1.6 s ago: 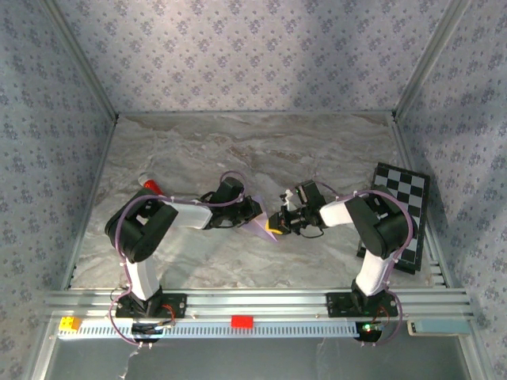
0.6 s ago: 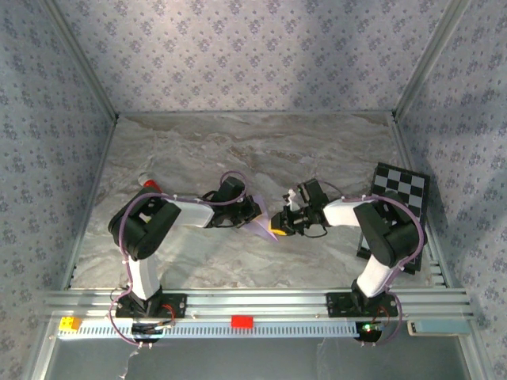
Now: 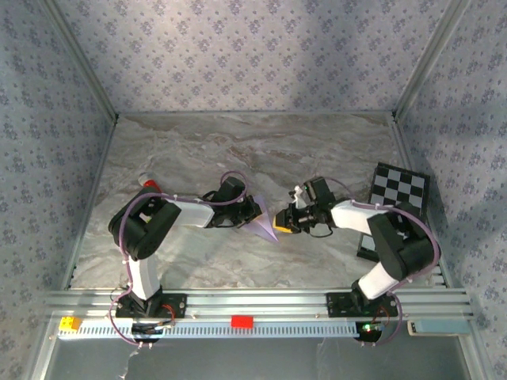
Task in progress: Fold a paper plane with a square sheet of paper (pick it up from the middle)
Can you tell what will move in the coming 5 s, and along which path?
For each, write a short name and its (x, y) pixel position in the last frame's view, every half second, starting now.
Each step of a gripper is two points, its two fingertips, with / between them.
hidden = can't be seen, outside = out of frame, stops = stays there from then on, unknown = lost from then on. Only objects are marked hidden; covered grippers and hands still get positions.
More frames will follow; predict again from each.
robot's right gripper: (273, 225)/(276, 227) (263, 229)/(263, 229) (267, 233)/(267, 233) (270, 235)/(270, 235) (265, 231)/(265, 231) (270, 235)/(270, 235) (278, 243)/(279, 243) (271, 233)/(272, 233) (262, 224)/(263, 224) stops

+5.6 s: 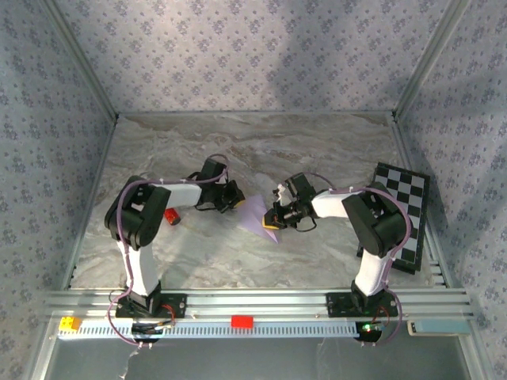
robot's left gripper: (243, 201)/(243, 200) (235, 192)/(236, 191) (260, 204)/(261, 203) (258, 210)/(258, 210) (258, 210)/(258, 210) (258, 210)/(258, 210) (258, 210)/(258, 210) (258, 210)/(258, 210) (257, 209)/(258, 208) (269, 219)/(270, 219) (264, 218)/(264, 218)
robot's right gripper: (265, 226)/(265, 226) (265, 226)/(265, 226) (265, 226)/(265, 226) (268, 223)/(268, 224) (270, 235)/(270, 235) (273, 237)/(274, 237) (278, 241)/(278, 241) (269, 226)/(269, 226) (271, 231)/(271, 231) stops

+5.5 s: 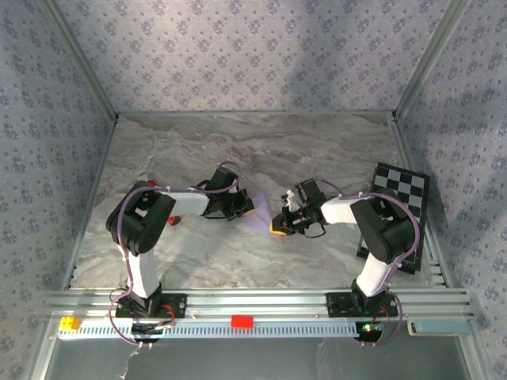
robot's left gripper: (252, 209)/(252, 209) (252, 208)/(252, 208) (252, 208)/(252, 208) (252, 208)/(252, 208) (251, 208)/(251, 208) (235, 198)/(236, 197) (253, 204)/(254, 204) (256, 211)/(256, 211) stops
robot's right gripper: (271, 231)/(272, 231) (260, 220)/(260, 220) (265, 229)/(265, 229) (267, 221)/(268, 221) (268, 226)/(268, 226) (268, 226)/(268, 226) (268, 227)/(268, 227) (275, 228)/(277, 229) (281, 243)/(286, 246) (279, 244)/(284, 246) (277, 241)/(282, 245)

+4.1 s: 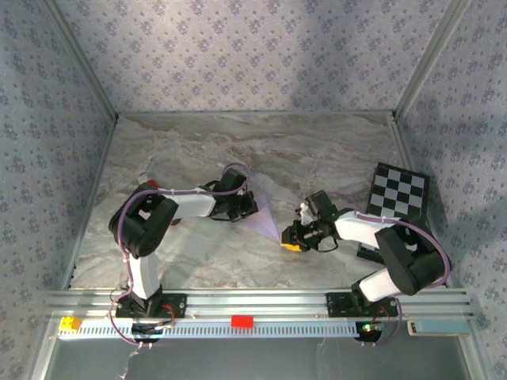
purple folded paper: (258, 217) (258, 217) (258, 217) (259, 216) (265, 211) (275, 202) (284, 193) (285, 195) (279, 204) (274, 213) (272, 218)
robot's left gripper: (256, 212)/(256, 212) (256, 212)/(256, 211) (256, 211)/(256, 211) (256, 211)/(256, 211) (251, 198)/(258, 194) (215, 207)/(226, 201) (196, 211)/(207, 203) (194, 214)/(205, 206) (194, 216)/(205, 207) (212, 217)/(218, 212) (237, 206)/(241, 203)
robot's right gripper: (281, 243)/(286, 246) (279, 243)/(284, 246) (276, 238)/(281, 241) (274, 231)/(276, 233) (281, 224)/(281, 224) (302, 202)/(302, 202) (312, 203)/(312, 203) (287, 225)/(288, 224) (266, 232)/(277, 227) (272, 227)/(272, 227) (267, 232)/(267, 232)

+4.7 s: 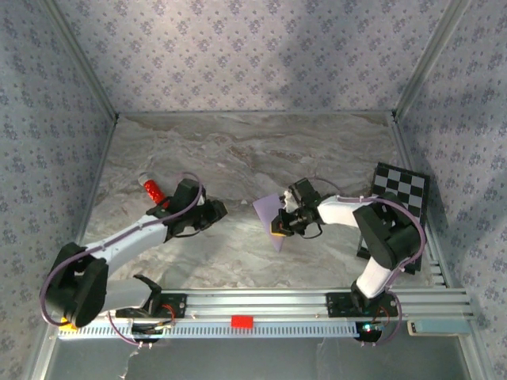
robot's left gripper: (220, 216)/(225, 212) (251, 201)/(254, 199) (262, 207)/(263, 207) (263, 209)/(264, 209) (263, 209)/(264, 209) (263, 209)/(263, 209) (263, 209)/(263, 209) (263, 210)/(264, 209) (263, 210)/(263, 209) (255, 207)/(263, 203) (255, 226)/(266, 227)
robot's right gripper: (271, 232)/(272, 232) (264, 232)/(264, 232) (263, 231)/(263, 231) (285, 217)/(290, 222) (284, 216)/(290, 219) (281, 214)/(285, 217) (278, 210)/(283, 213) (277, 211)/(280, 213) (278, 212)/(281, 214) (279, 213)/(280, 213) (278, 210)/(278, 210)

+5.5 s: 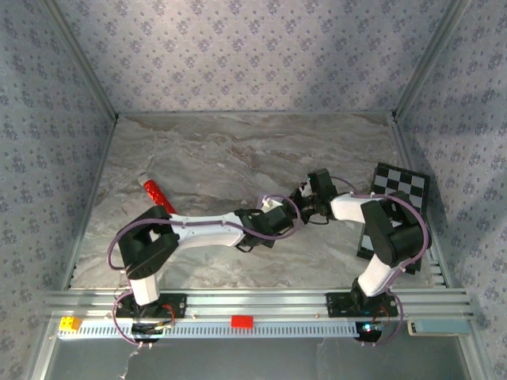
robot's left gripper: (259, 226)/(269, 231) (255, 229)/(264, 234) (254, 229)/(261, 232) (257, 230)/(258, 231) (259, 233)/(259, 233) (263, 233)/(263, 233) stops
robot's right gripper: (278, 210)/(278, 210) (278, 210)/(278, 210) (279, 209)/(279, 209) (279, 209)/(279, 209) (288, 201)/(293, 207) (294, 202)/(298, 207) (285, 206)/(288, 208) (271, 213)/(273, 214) stops

